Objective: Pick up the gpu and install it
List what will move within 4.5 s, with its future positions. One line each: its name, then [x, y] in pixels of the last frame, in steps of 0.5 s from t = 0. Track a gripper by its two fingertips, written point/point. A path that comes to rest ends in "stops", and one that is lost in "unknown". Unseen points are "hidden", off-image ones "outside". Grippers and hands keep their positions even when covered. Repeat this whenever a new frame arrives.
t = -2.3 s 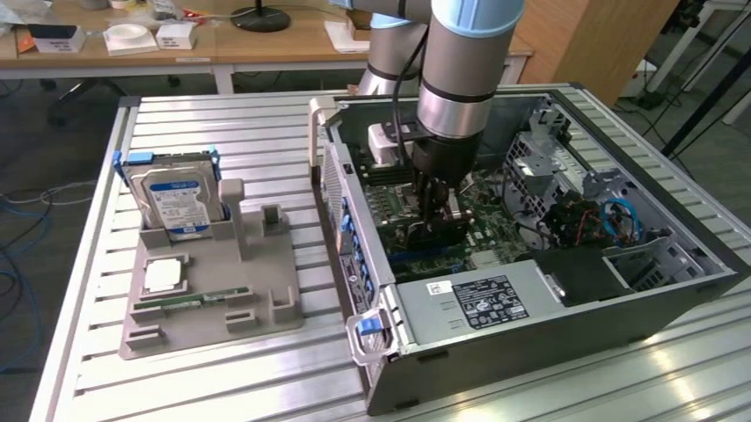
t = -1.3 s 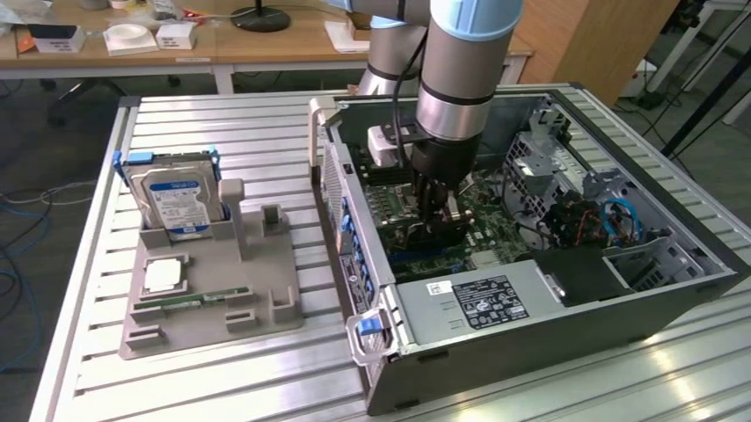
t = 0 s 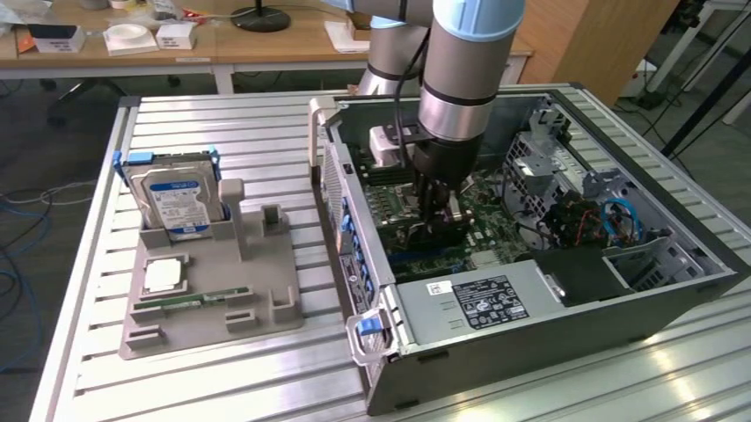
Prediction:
gripper: [425, 230]/[429, 239] [426, 231]/[430, 239] [425, 231]/[429, 240] [424, 232]/[428, 240] [424, 233]/[428, 241] [423, 235]/[427, 243] [423, 235]/[427, 244] [424, 224]/[431, 238] [425, 210]/[436, 231] [428, 199]/[439, 220]

